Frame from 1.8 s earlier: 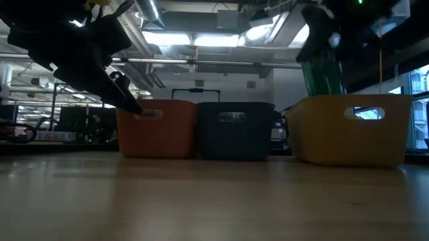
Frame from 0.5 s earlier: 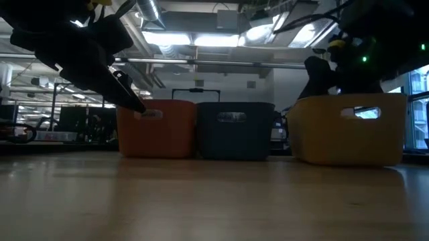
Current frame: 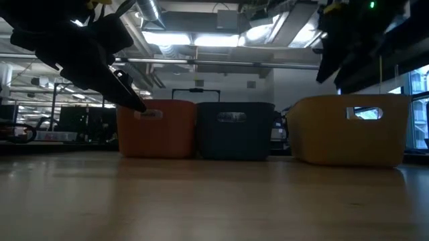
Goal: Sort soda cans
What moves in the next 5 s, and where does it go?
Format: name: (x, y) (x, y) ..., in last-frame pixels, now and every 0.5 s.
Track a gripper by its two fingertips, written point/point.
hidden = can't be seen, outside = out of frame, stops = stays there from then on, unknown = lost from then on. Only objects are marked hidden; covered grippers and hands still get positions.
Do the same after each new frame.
robot's left gripper: (145, 109)/(130, 99) (145, 109)/(130, 99) (145, 109)/(130, 99) (145, 109)/(130, 99) (146, 108)/(131, 98) (147, 106)/(133, 95) (148, 106)/(133, 95) (148, 106)/(133, 95) (148, 106)/(133, 95) (148, 105)/(133, 94) (150, 103)/(135, 92)
robot's right gripper: (318, 84)/(335, 85) (328, 59)/(339, 61) (335, 63)/(345, 66) (409, 71)/(408, 73) (423, 65)/(420, 70) outside/(425, 86) outside outside outside outside (355, 37)/(368, 45)

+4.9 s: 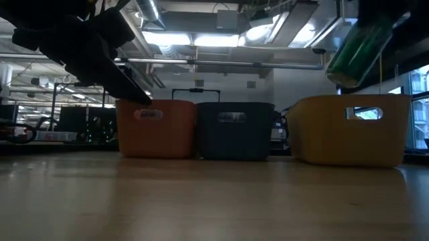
green soda can: (361, 51) (361, 84) (353, 114) (345, 129) (343, 132) (343, 133) (343, 133) (343, 133) (342, 133) (342, 133) (331, 133)
yellow plastic bin: (349, 131) (349, 131) (349, 131) (349, 131) (349, 131) (349, 131) (349, 131) (349, 131) (348, 131) (347, 131) (330, 131)
robot's right gripper: (365, 27)/(377, 39) (347, 67)/(360, 67) (345, 104)/(355, 101) (332, 121)/(342, 116) (333, 109)/(344, 105) (327, 71)/(337, 74) (340, 35)/(339, 49) (363, 49)/(352, 56) (395, 106)/(382, 101) (379, 110)/(378, 109) (352, 111)/(352, 110)

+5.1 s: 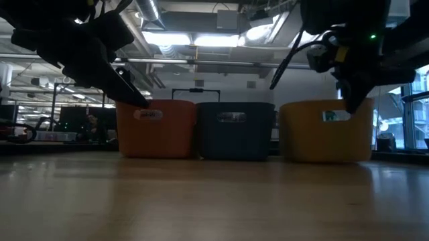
green soda can: (328, 133) (319, 134) (312, 134) (306, 134) stops
yellow plastic bin: (326, 131) (316, 132) (308, 132) (301, 132) stops
dark blue plastic bin: (235, 131) (235, 131) (231, 131) (224, 131) (220, 131) stops
orange plastic bin: (156, 129) (156, 129) (152, 129) (146, 129) (142, 129) stops
robot's left gripper: (147, 106)/(132, 96) (148, 106)/(132, 96) (150, 103)/(132, 96) (152, 101)/(132, 95) (151, 101)/(133, 95) (150, 88)/(132, 78) (137, 56)/(123, 42) (121, 29)/(117, 21) (117, 18)/(112, 10) (115, 28)/(115, 27) (118, 40)/(117, 39)
robot's right gripper: (348, 110)/(348, 110) (329, 114)/(329, 114) (318, 114)/(318, 114) (312, 118)/(311, 118) (313, 115)/(306, 111) (311, 73)/(306, 72) (282, 48)/(281, 51) (258, 23)/(258, 23) (257, 27)/(257, 27) (284, 33)/(284, 33) (322, 42)/(322, 42)

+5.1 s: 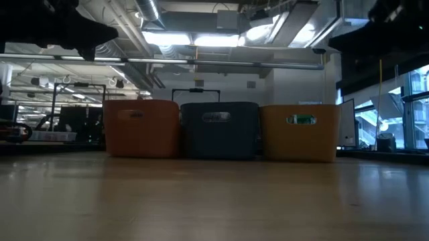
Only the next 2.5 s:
robot's left gripper: (118, 34)/(117, 33) (112, 43)/(111, 42) (113, 61)/(112, 60) stops
robot's right gripper: (327, 43)/(327, 43) (332, 67)/(332, 67) stops

